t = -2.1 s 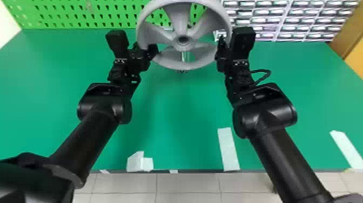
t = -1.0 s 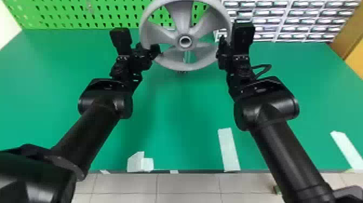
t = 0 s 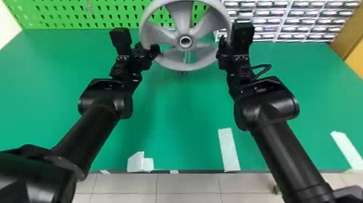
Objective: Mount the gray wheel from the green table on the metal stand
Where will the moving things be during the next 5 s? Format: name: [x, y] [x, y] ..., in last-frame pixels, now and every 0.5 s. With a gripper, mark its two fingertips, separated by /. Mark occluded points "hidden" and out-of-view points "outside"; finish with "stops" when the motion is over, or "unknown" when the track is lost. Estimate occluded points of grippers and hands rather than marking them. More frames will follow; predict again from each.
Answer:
robot's left gripper: [136, 38]/[145, 38] [134, 38]/[147, 37] [133, 38]/[149, 38] [135, 39]/[153, 38] [135, 41]/[157, 40] [135, 43]/[160, 42] [137, 42]/[163, 42] [137, 43]/[163, 42] [136, 43]/[163, 42] [135, 42]/[162, 42] [131, 45]/[159, 45]
robot's right gripper: [238, 33]/[241, 33] [237, 34]/[241, 33] [236, 34]/[240, 34] [232, 34]/[243, 34] [236, 35]/[252, 35] [231, 36]/[252, 36] [227, 37]/[249, 37] [227, 37]/[250, 37] [222, 37]/[249, 38] stops

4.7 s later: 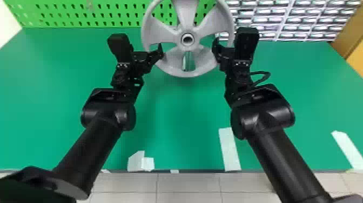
robot's left gripper: [134, 42]/[161, 42] [131, 46]/[158, 46] [129, 45]/[157, 46] [120, 51]/[148, 52] [107, 56]/[136, 56] [97, 59]/[127, 59] [86, 65]/[116, 64] [79, 69]/[110, 69] stops
robot's right gripper: [222, 35]/[250, 37] [223, 38]/[251, 40] [222, 40]/[250, 42] [226, 44]/[254, 46] [224, 45]/[252, 46] [223, 52]/[250, 50] [223, 60]/[250, 58] [226, 67]/[252, 65] stops

